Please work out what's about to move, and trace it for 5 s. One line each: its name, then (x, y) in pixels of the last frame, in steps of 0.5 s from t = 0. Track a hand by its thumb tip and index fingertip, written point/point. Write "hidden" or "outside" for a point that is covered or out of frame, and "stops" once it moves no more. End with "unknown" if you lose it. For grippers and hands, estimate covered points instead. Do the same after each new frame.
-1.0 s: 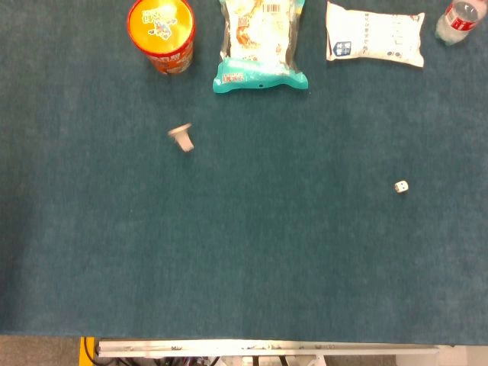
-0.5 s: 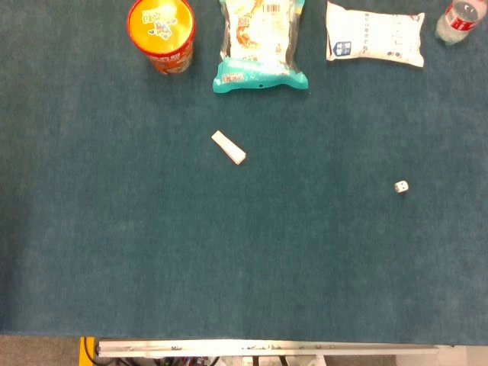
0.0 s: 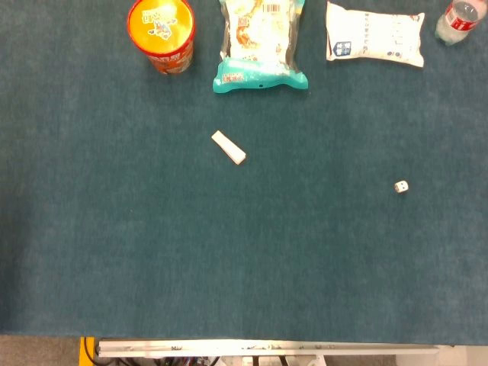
white die: (401, 187) (401, 187) (401, 187) (401, 187) (401, 187) (400, 188) (396, 190) (393, 192) (390, 195) stops
five-fingered robot hand: outside (486, 165)/(480, 156) (469, 174)/(455, 164) (442, 181)/(430, 174) (434, 188)/(422, 181) (424, 191)/(412, 185) (417, 192)/(405, 187) (412, 195)/(400, 189) (412, 197)/(399, 191) (413, 197)/(401, 191) (408, 199)/(396, 193)

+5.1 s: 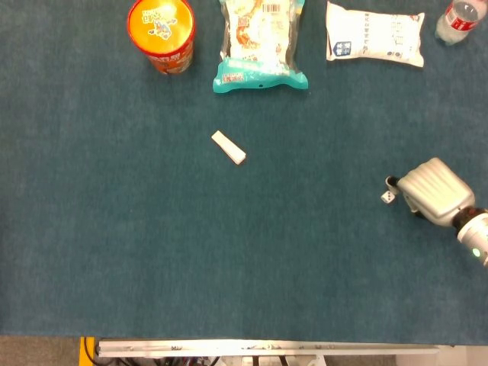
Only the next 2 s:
white die: (387, 197) (384, 201) (379, 207) stops
five-fingered robot hand: (407, 199)/(395, 193) (401, 203)/(390, 197) (397, 211)/(384, 205) (411, 204)/(396, 197) (486, 175)/(480, 165)

